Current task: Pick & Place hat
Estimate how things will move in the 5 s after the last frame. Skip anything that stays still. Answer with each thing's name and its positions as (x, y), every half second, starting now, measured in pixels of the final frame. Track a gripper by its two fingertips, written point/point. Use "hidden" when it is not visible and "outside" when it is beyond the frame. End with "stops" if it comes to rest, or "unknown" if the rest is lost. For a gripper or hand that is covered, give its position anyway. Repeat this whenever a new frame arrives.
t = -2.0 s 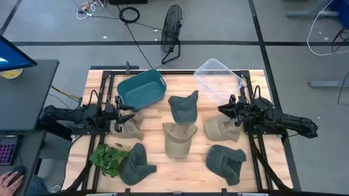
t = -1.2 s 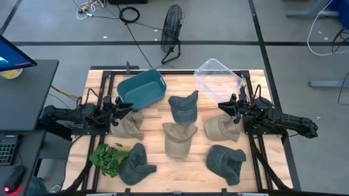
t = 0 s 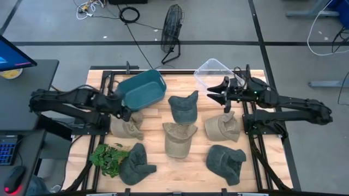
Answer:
tan cap: (127, 125) (127, 125) (128, 126) (130, 126) (143, 126) (146, 97) (139, 83) (140, 90) (141, 92) stops
robot's left gripper: (129, 110)/(133, 113) (122, 119)/(129, 120) (123, 122)/(130, 123) (128, 123)/(128, 123) (138, 122)/(138, 122) (139, 95)/(139, 95) (132, 82)/(132, 82) (134, 88)/(134, 88) (134, 92)/(134, 92) (131, 94)/(134, 94) (147, 89)/(151, 91)

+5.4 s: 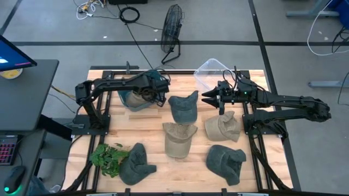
tan cap: (179, 139) (179, 139) (179, 139) (179, 139) (179, 139) (179, 139) (175, 137) (166, 124) (159, 104) (152, 93) (146, 93)
robot's left gripper: (151, 98)/(151, 98) (149, 94)/(149, 94) (156, 98)/(156, 98) (166, 117)/(166, 120) (172, 127)/(173, 135) (174, 137)/(174, 144) (170, 139)/(170, 139) (158, 122)/(158, 122) (150, 99)/(150, 99) (135, 95)/(135, 95) (132, 84)/(132, 84)
robot's right gripper: (202, 100)/(202, 95) (202, 101)/(202, 96) (202, 101)/(202, 97) (202, 114)/(201, 109) (199, 126)/(198, 121) (199, 126)/(198, 121) (199, 126)/(198, 121) (199, 126)/(198, 121) (199, 125)/(198, 120) (199, 125)/(198, 119) (197, 121)/(197, 116)

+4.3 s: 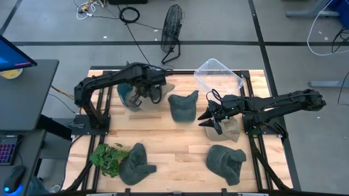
tan cap: (154, 93) (148, 93) (142, 93) (139, 94) stops
tan cap: (223, 127) (223, 127) (223, 127) (223, 127) (223, 127) (223, 127) (223, 127) (223, 127) (223, 127) (221, 128) (204, 120)
robot's left gripper: (146, 93)/(146, 93) (134, 86)/(134, 86) (130, 90)/(130, 90) (129, 94)/(128, 94) (134, 94)/(133, 95) (133, 92)/(131, 96) (151, 86)/(152, 90) (163, 92)/(165, 95) (165, 95)/(166, 99) (165, 97)/(167, 100) (166, 105)/(168, 109)
robot's right gripper: (199, 125)/(198, 120) (198, 122)/(197, 116) (197, 120)/(197, 115) (197, 119)/(197, 113) (197, 119)/(197, 113) (197, 119)/(197, 114) (198, 121)/(198, 116) (216, 126)/(219, 123) (220, 125)/(225, 124) (219, 126)/(220, 126) (203, 121)/(204, 121)

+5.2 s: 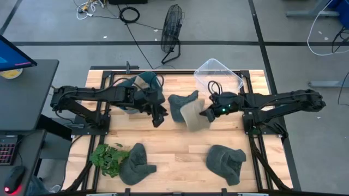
tan cap: (196, 114) (193, 97) (191, 97) (191, 96) (190, 95) (189, 94) (185, 91) (165, 84) (139, 83) (140, 90) (143, 87)
robot's left gripper: (166, 110)/(168, 114) (170, 104)/(173, 105) (173, 100)/(176, 101) (173, 99)/(176, 101) (171, 97)/(174, 98) (173, 94)/(176, 96) (178, 95)/(178, 95) (158, 89)/(158, 89) (136, 87)/(136, 88) (142, 97)/(142, 97) (144, 93)/(144, 93)
robot's right gripper: (200, 113)/(200, 113) (194, 96)/(194, 96) (191, 94)/(191, 94) (192, 94)/(192, 94) (193, 93)/(193, 93) (191, 92)/(191, 92) (191, 92)/(191, 91) (192, 92)/(194, 89) stops

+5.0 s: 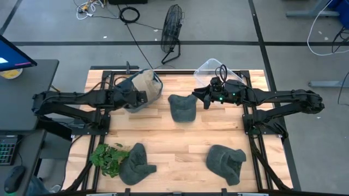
tan cap: (143, 87) (141, 88) (140, 89) (139, 89) (139, 90) (138, 91) stops
robot's left gripper: (144, 93)/(144, 93) (138, 94)/(138, 94) (134, 95)/(137, 95) (125, 91)/(130, 91) (133, 89)/(133, 89) (141, 95)/(141, 95) (144, 98)/(144, 98) (155, 92)/(155, 92) (158, 100)/(162, 102) (161, 100)/(164, 102) (162, 99)/(165, 102)
robot's right gripper: (192, 93)/(194, 90) (192, 93)/(194, 91) (192, 93)/(194, 91) (192, 95)/(194, 92) (192, 95)/(194, 92) (192, 95)/(194, 92) (192, 95)/(194, 92) (192, 97)/(194, 94) (192, 104)/(194, 101) (183, 109)/(184, 101) (181, 110)/(181, 101)

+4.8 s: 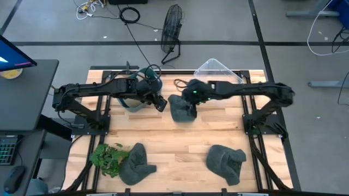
dark green cap: (183, 107) (184, 107) (186, 109) (192, 96) (208, 73) (217, 68) (214, 74) (212, 78) (213, 80) stops
robot's left gripper: (162, 100)/(165, 102) (162, 99)/(165, 102) (162, 99)/(165, 102) (163, 102)/(166, 105) (163, 107)/(166, 110) stops
robot's right gripper: (181, 109)/(182, 100) (183, 107)/(184, 99) (186, 108)/(186, 108) (188, 96)/(188, 95) (214, 62)/(214, 62) (217, 66)/(217, 66) (209, 76)/(209, 76) (206, 82)/(206, 81) (210, 87)/(211, 83) (211, 84)/(214, 79) (221, 112)/(220, 105)

